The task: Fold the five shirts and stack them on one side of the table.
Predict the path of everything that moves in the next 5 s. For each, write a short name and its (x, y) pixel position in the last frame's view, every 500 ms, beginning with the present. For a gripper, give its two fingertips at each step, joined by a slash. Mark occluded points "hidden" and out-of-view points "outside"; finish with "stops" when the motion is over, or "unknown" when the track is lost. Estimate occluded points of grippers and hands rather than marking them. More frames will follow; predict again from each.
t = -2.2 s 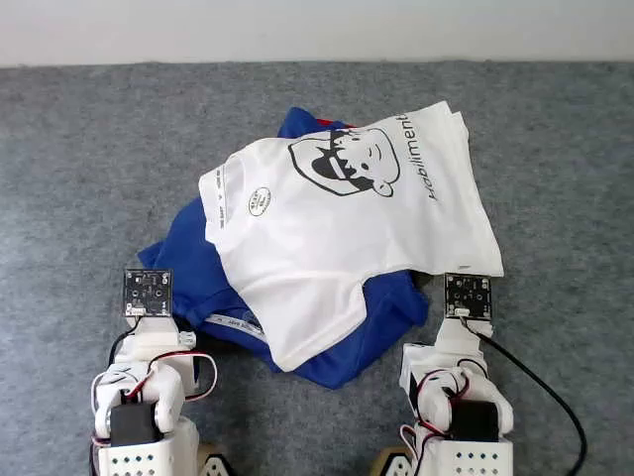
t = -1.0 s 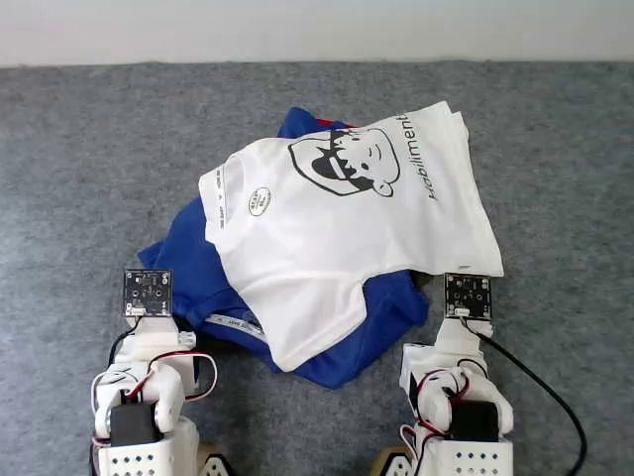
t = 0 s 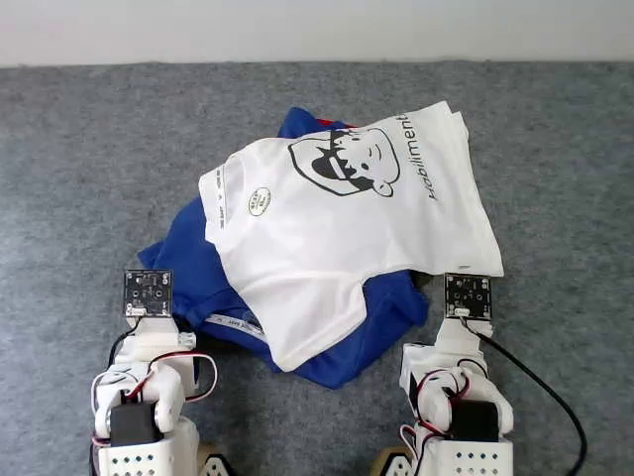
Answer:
white printed shirt: (352, 223) (352, 223) (352, 223) (352, 224) (351, 227) (342, 203) (332, 174) (178, 214) (74, 259) (69, 264) (64, 269)
royal blue shirt: (289, 262) (289, 262) (289, 262) (289, 262) (289, 263) (273, 234) (254, 198) (67, 230) hidden hidden (8, 345)
black shirt: (287, 270) (287, 270) (287, 270) (287, 270) (287, 270) (267, 258) (243, 243) (89, 273) (4, 322) hidden hidden
red shirt: (302, 216) (302, 216) (302, 216) (302, 216) (302, 216) hidden hidden (220, 231) (214, 233) stops
teal shirt: hidden hidden hidden hidden hidden hidden (287, 216) (213, 245) (206, 248) stops
left gripper: (157, 305)/(164, 305) (162, 280)/(170, 284) (183, 274)/(200, 289) (251, 314)/(290, 358) (266, 319)/(305, 365) (228, 248)/(248, 272) (176, 157)/(184, 163) outside outside outside outside

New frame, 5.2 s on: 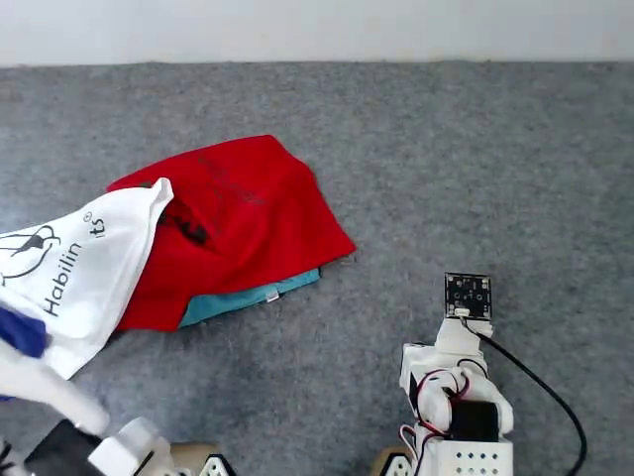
white printed shirt: (61, 271) (54, 273) (47, 276) (41, 278) (39, 282) (38, 284) (39, 284) (41, 284) (48, 280) (38, 286) (33, 291)
red shirt: (214, 233) (214, 233) (214, 233) (214, 233) (214, 233) (215, 229) (217, 220) (224, 182) (148, 128) (43, 150) (15, 231)
teal shirt: (206, 248) (206, 248) (206, 248) (206, 248) (206, 248) (205, 247) (204, 246) (210, 227) (173, 187) (104, 198) (89, 237)
left gripper: outside outside outside outside outside (186, 216)/(227, 249) (205, 206)/(222, 220) (194, 144)/(202, 149) (95, 92)/(104, 97) outside outside

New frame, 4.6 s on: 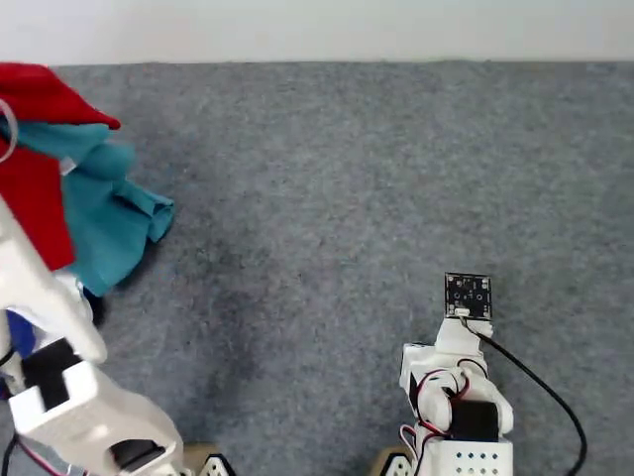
red shirt: (22, 159) (14, 250) (12, 267) (12, 264) (13, 261) (15, 258) (18, 247) (21, 243) (61, 286) stops
teal shirt: (89, 203) (89, 245) (89, 254) (89, 254) (90, 254) (92, 255) (93, 251) stops
left gripper: outside outside outside (2, 332)/(42, 352) (4, 330)/(32, 344) (7, 328)/(20, 333) (6, 296)/(16, 299) (11, 218)/(21, 219) (0, 32)/(0, 34) (77, 31)/(87, 35) (115, 210)/(123, 216)

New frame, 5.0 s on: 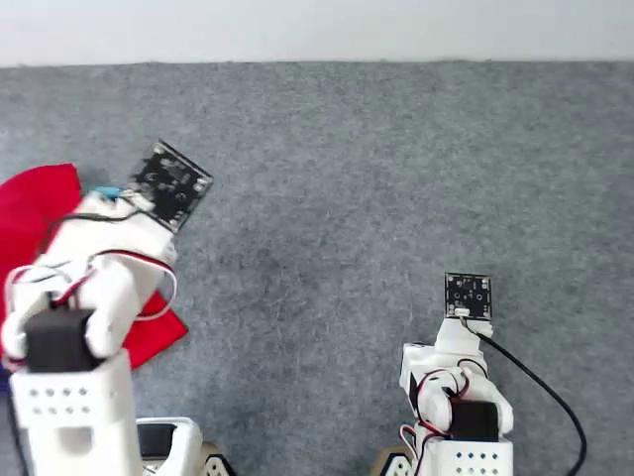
red shirt: (59, 284) (59, 284) (59, 284) (59, 284) (59, 284) (59, 286) (50, 264) (48, 233) (81, 171) (163, 188) (238, 238)
teal shirt: (96, 251) (96, 251) (96, 251) (96, 251) (96, 251) (96, 251) (98, 251) (103, 251) (120, 248) stops
left gripper: (115, 210)/(123, 216) (132, 297)/(162, 315) (131, 312)/(185, 340) (131, 311)/(188, 336) (131, 309)/(181, 329) (133, 313)/(184, 341) (104, 249)/(132, 264) (72, 170)/(83, 173) (29, 28)/(40, 29) (151, 11)/(165, 12) (284, 65)/(297, 75)

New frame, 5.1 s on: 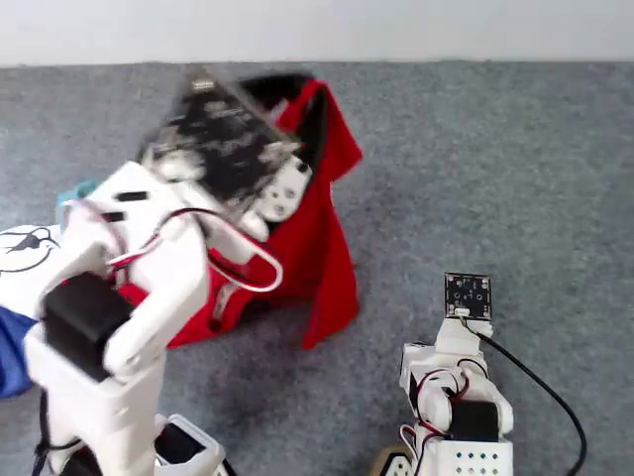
red shirt: (253, 248) (240, 293) (220, 297) (217, 301) (214, 304) (210, 306) stops
left gripper: (311, 76)/(323, 87) (234, 186)/(242, 196) (101, 254)/(111, 258) (83, 279)/(92, 283) (65, 305)/(73, 309) (48, 323)/(55, 327) (45, 328)/(52, 332) stops
right gripper: (454, 309)/(462, 309) (454, 309)/(462, 309) (454, 309)/(462, 309) (408, 305)/(415, 304) (362, 300)/(369, 298) (343, 302)/(350, 299) (340, 291)/(347, 288) (345, 309)/(359, 299) (320, 315)/(338, 296) (296, 321)/(318, 292) (271, 327)/(297, 288)

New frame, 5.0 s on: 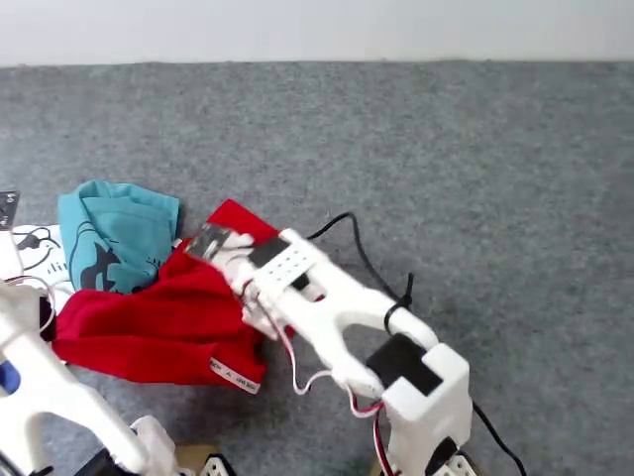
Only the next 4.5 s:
red shirt: (206, 307) (201, 315) (192, 319) (176, 299) (182, 269) (224, 313) (267, 358) (275, 367) (279, 365) (283, 364)
left gripper: (45, 328)/(52, 332) (45, 328)/(52, 332) (45, 319)/(53, 322) (38, 275)/(47, 277) (12, 261)/(16, 263) (71, 285)/(77, 288) (130, 309)/(137, 313) (142, 313)/(150, 318) (142, 314)/(150, 319) (143, 318)/(151, 323)
right gripper: (271, 327)/(297, 288) (285, 304)/(299, 283) (302, 275)/(309, 268) (340, 230)/(348, 222) (378, 223)/(386, 215) (385, 269)/(392, 261) (393, 314)/(399, 306) (396, 327)/(402, 319) (404, 325)/(410, 317) (416, 305)/(421, 297)

